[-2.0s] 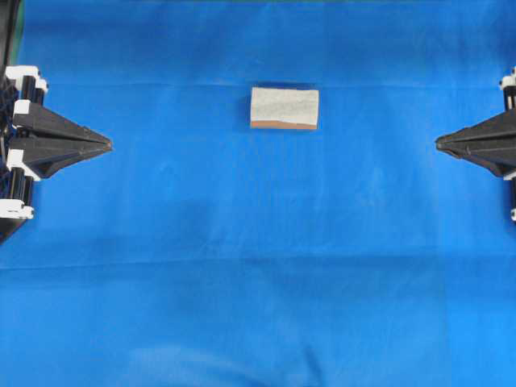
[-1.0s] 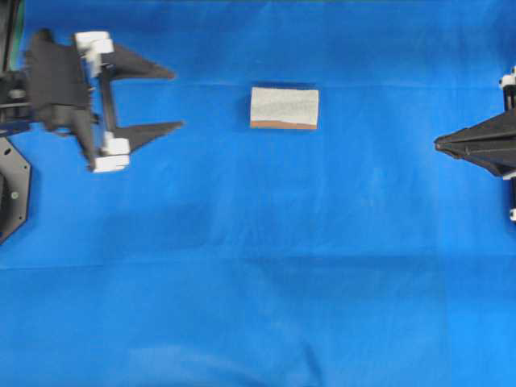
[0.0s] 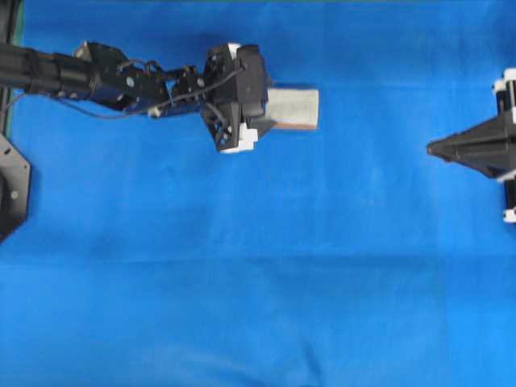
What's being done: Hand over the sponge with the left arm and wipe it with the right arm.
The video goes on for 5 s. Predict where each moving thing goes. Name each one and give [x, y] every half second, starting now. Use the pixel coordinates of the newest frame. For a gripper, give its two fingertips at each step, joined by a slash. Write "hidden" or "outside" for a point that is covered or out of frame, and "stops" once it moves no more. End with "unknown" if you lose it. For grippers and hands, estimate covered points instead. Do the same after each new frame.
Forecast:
grey and orange sponge: [285, 108] [281, 108] [278, 107] [281, 151] [284, 170] [284, 170] [284, 170] [282, 171] [278, 170] [278, 168] [284, 166]
robot's left gripper: [273, 78]/[279, 128] [269, 97]/[272, 120] [269, 102]/[270, 116] [270, 148]/[270, 164] [271, 161]/[270, 178] [271, 161]/[270, 178] [271, 161]/[270, 178] [271, 166]/[270, 181] [273, 166]/[272, 179] [262, 142]/[257, 202] [210, 144]/[204, 207]
robot's right gripper: [437, 158]/[436, 140] [436, 157]/[435, 138] [435, 157]/[433, 138] [434, 157]/[432, 139] [410, 159]/[409, 141] [334, 191]/[332, 127] [290, 196]/[290, 137] [284, 195]/[286, 139] [286, 182]/[286, 153] [291, 179]/[291, 150] [299, 178]/[300, 148]

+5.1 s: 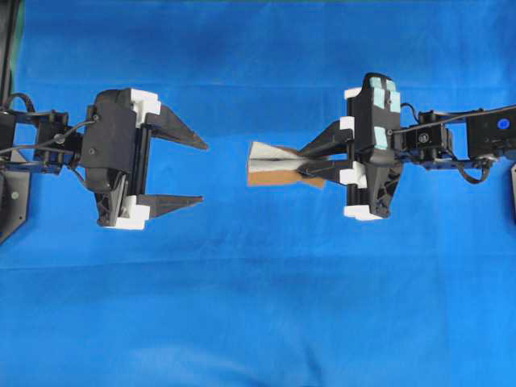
grey and orange sponge: [285, 165] [286, 182] [289, 186] [294, 144] [297, 132] [294, 205] [296, 176] [298, 114] [293, 159] [293, 211] [294, 188]
robot's right gripper: [299, 178]/[299, 148] [295, 195]/[296, 168] [297, 191]/[298, 167] [307, 119]/[311, 95] [303, 145]/[306, 121] [306, 233]/[304, 208] [303, 172]/[304, 147] [308, 118]/[312, 94] [302, 184]/[302, 159] [307, 239]/[304, 214] [303, 200]/[303, 175]

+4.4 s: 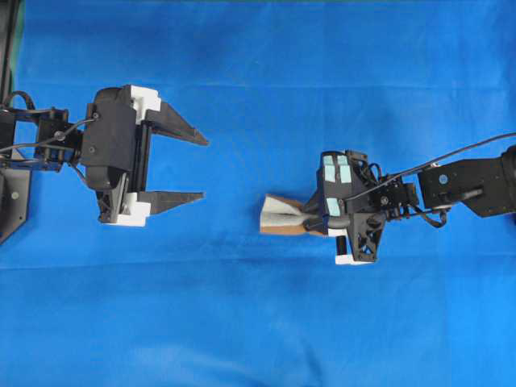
grey and orange sponge: [293, 216] [294, 193] [295, 170] [295, 162] stops
robot's left gripper: [209, 140]/[203, 203] [210, 141]/[203, 204] [210, 142]/[203, 204] [210, 142]/[203, 205] [210, 142]/[203, 205] [210, 142]/[203, 205] [209, 142]/[203, 204] [206, 139]/[199, 203] [152, 124]/[145, 193] [91, 126]/[82, 193] [73, 133]/[64, 197]
robot's right gripper: [306, 237]/[304, 212] [304, 217]/[303, 192] [305, 165]/[306, 141] [301, 170]/[303, 146] [303, 189]/[304, 141] [306, 177]/[309, 125] [323, 166]/[327, 107] [331, 163]/[335, 102] [414, 148]/[420, 81] [462, 161]/[467, 99] [465, 167]/[468, 108]

